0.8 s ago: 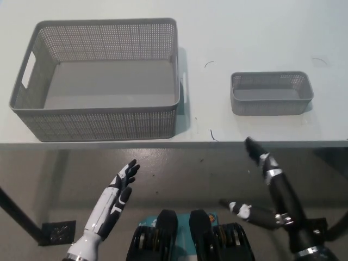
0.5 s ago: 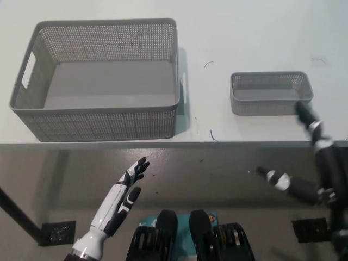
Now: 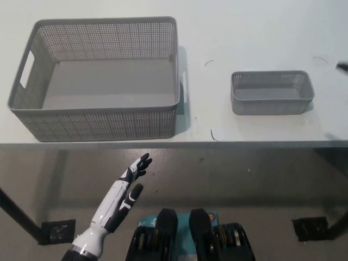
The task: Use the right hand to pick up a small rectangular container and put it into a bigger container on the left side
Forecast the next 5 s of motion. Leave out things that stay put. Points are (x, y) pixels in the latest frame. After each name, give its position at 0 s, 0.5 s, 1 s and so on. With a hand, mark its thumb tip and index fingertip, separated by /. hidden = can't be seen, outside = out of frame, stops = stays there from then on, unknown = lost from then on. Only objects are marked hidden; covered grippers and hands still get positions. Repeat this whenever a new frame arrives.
small gray rectangular basket: (272, 93) (272, 93) (272, 93) (272, 93) (272, 93) (273, 93) (273, 95) (270, 90) (264, 49) hidden (100, 0)
left robot hand: (141, 185)/(148, 154) (141, 189)/(148, 160) (142, 192)/(150, 164) (144, 197)/(150, 169) (144, 197)/(150, 168) (145, 197)/(151, 168) (145, 196)/(151, 166) stops
right robot hand: (337, 66)/(347, 11) (306, 35)/(324, 0) (289, 60)/(268, 14) (269, 69)/(247, 30) (269, 90)/(251, 53) (270, 106)/(255, 71) (272, 112)/(259, 78) (266, 107)/(262, 74) (254, 63)/(259, 39) outside (89, 1)/(95, 0)

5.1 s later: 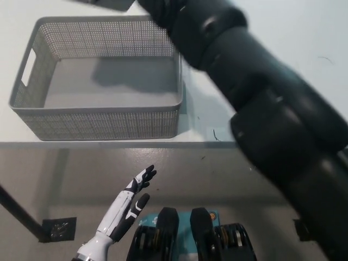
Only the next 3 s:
small gray rectangular basket: (100, 0) (82, 20) (115, 97) stops
left robot hand: (147, 194)/(153, 165) (147, 195)/(154, 166) (151, 194)/(158, 165) (151, 194)/(158, 165) (151, 195)/(158, 168) (151, 198)/(158, 172) (151, 202)/(158, 176)
right robot hand: (89, 1)/(95, 0) (82, 38)/(88, 3) (89, 53)/(90, 3) outside outside (229, 160)/(255, 105) (220, 200)/(239, 135)

